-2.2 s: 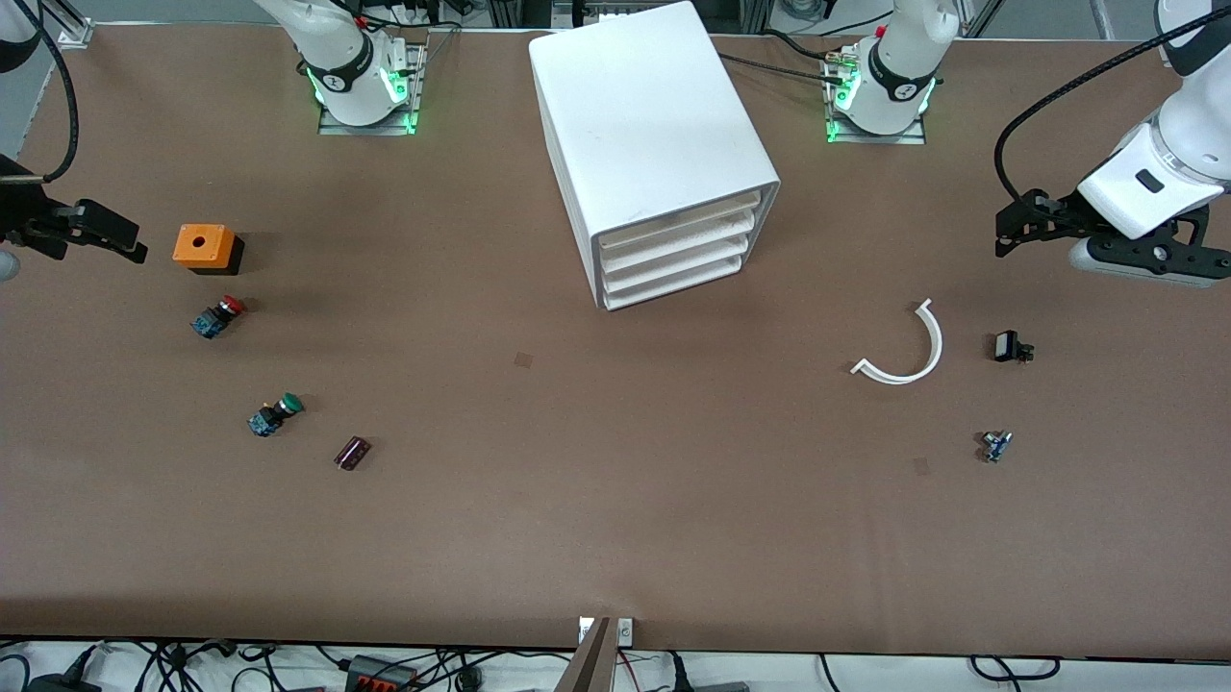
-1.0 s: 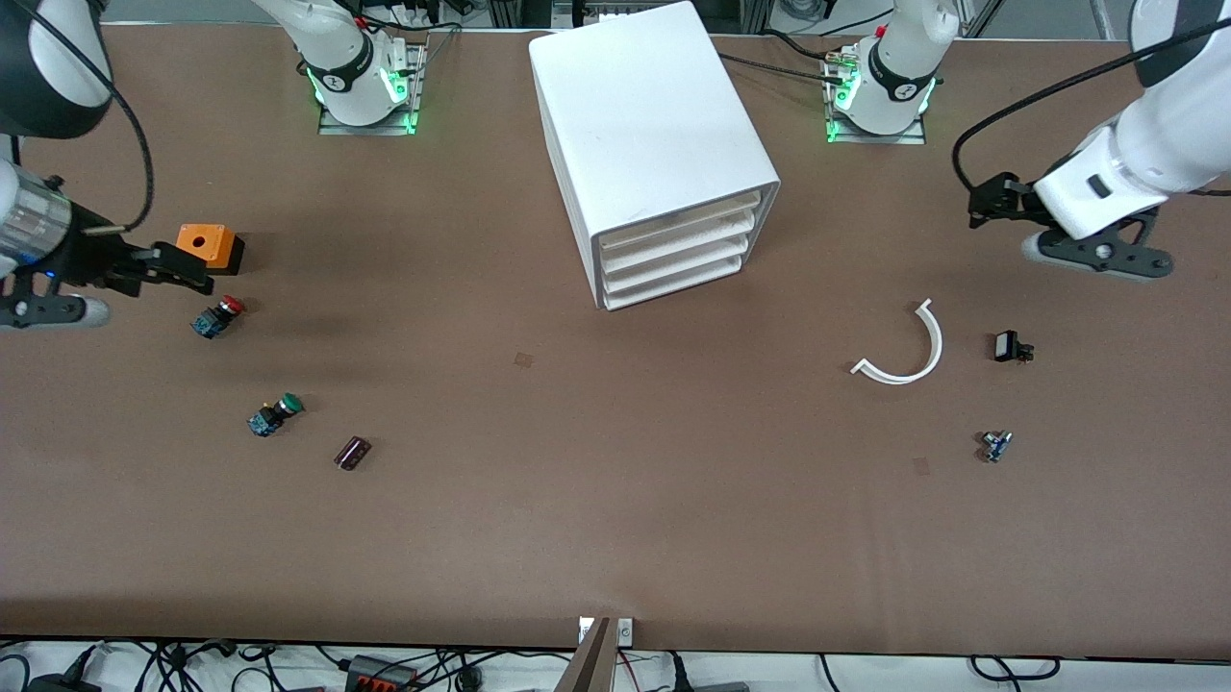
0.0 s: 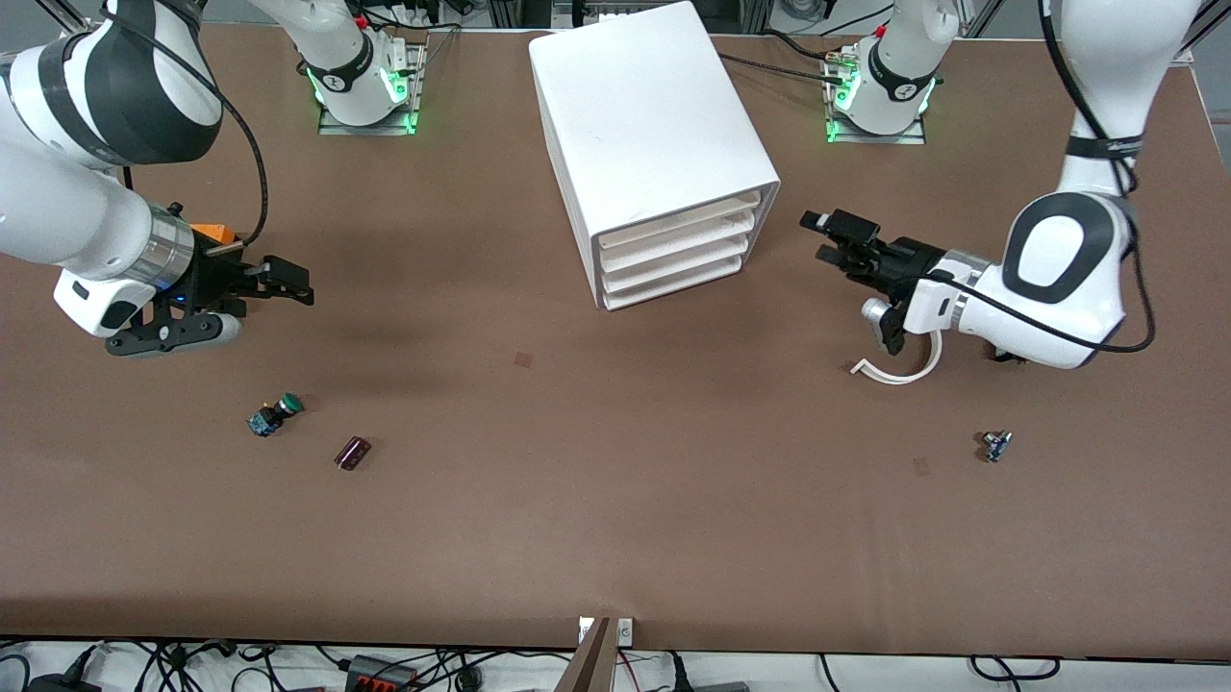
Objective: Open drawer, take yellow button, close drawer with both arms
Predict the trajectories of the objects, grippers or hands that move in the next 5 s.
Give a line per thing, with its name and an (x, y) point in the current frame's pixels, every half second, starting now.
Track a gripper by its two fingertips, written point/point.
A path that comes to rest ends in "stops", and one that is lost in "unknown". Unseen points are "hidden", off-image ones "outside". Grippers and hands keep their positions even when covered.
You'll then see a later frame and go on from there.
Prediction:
white top drawer: (652, 135) (652, 135) (652, 135) (652, 135) (653, 137) (661, 158) (673, 193) stops
robot's left gripper: (803, 218)/(818, 249) (744, 217)/(746, 247) (725, 212)/(726, 238) (709, 205)/(710, 222) (707, 211)/(708, 216) (717, 231)/(717, 236) (735, 271)/(735, 276) (745, 273)/(746, 293) (778, 275)/(791, 296) (810, 284)/(843, 298) (827, 295)/(873, 298)
robot's right gripper: (244, 310)/(307, 299) (267, 324)/(330, 310) (298, 343)/(363, 325) (333, 350)/(396, 329) (374, 350)/(437, 325) (423, 347)/(486, 320) (471, 336)/(533, 305) (544, 323)/(606, 287) (620, 293)/(681, 266) (667, 269)/(723, 243) (668, 271)/(720, 247)

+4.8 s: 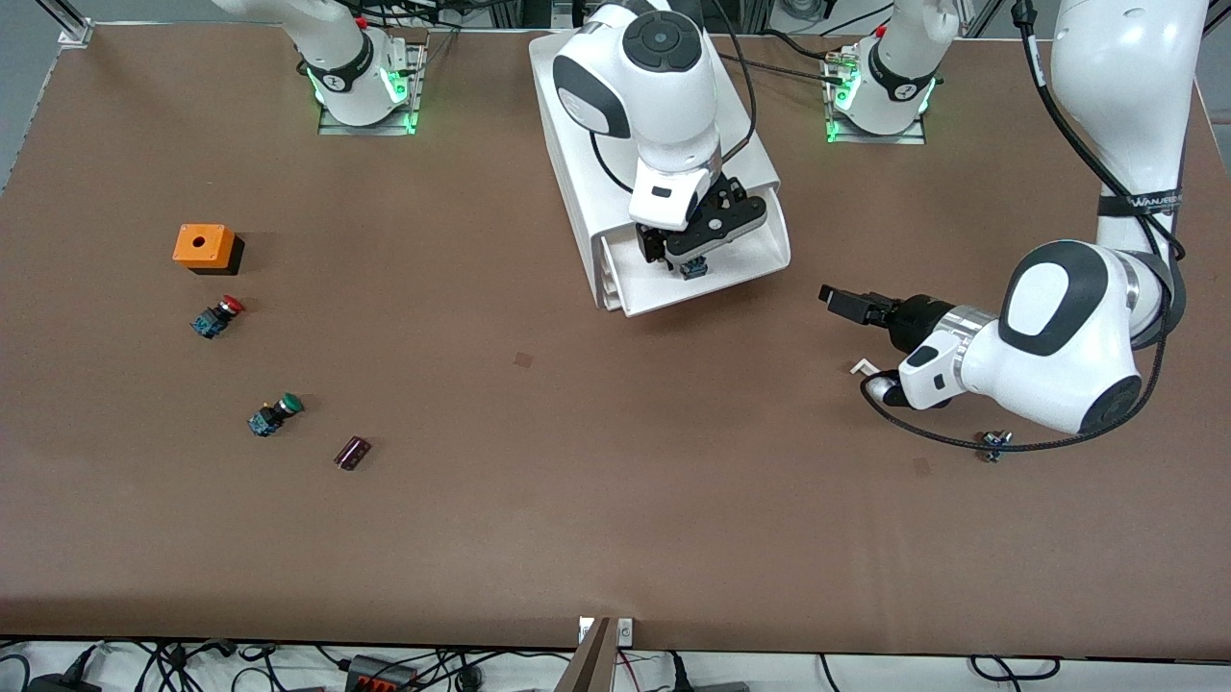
white top drawer: (677, 200) (677, 200) (677, 200) (677, 200) (677, 200) (677, 200) (677, 200) (674, 193) (668, 179) (662, 162) (655, 141)
yellow push button: (690, 256) (690, 256) (690, 256) (690, 256) (701, 254) (657, 245) (511, 310) (436, 346) (426, 353) (415, 359) (415, 361)
robot's left gripper: (822, 291)/(864, 298) (836, 301)/(886, 304) (856, 313)/(914, 319) (858, 322)/(917, 328) (855, 334)/(915, 332) (830, 353)/(890, 348) (771, 348)/(828, 340) (713, 326)/(768, 313) (691, 285)/(746, 273) (683, 266)/(738, 253) (675, 251)/(729, 238)
robot's right gripper: (670, 266)/(725, 241) (668, 274)/(716, 252) (674, 274)/(711, 257) (680, 274)/(703, 263) (690, 270)/(715, 258) (625, 291)/(653, 282) (467, 360)/(496, 356) (410, 367)/(436, 362) (416, 370)/(439, 365) (403, 375)/(425, 370) (404, 376)/(425, 371)

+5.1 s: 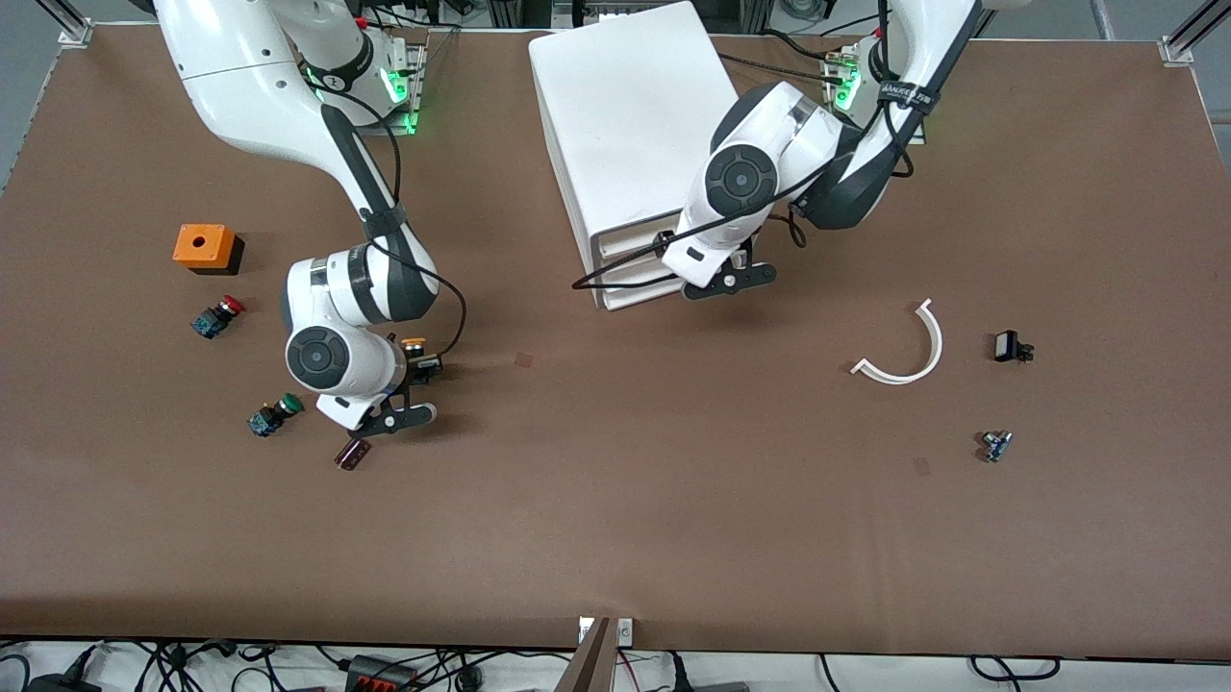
robot's left gripper: (673, 249)/(727, 237) (668, 245)/(722, 231) (689, 262)/(743, 247) (773, 292)/(832, 281) (895, 293)/(967, 295) (1001, 270)/(1077, 282) (1006, 276)/(1081, 292) (999, 264)/(1076, 281) (997, 261)/(1074, 278) stops
robot's right gripper: (402, 377)/(425, 372) (359, 386)/(414, 375) (287, 379)/(352, 369) (180, 354)/(254, 351) (127, 350)/(203, 354) (38, 325)/(114, 332) (16, 302)/(94, 310) (47, 274)/(123, 281) (47, 264)/(123, 270) stops

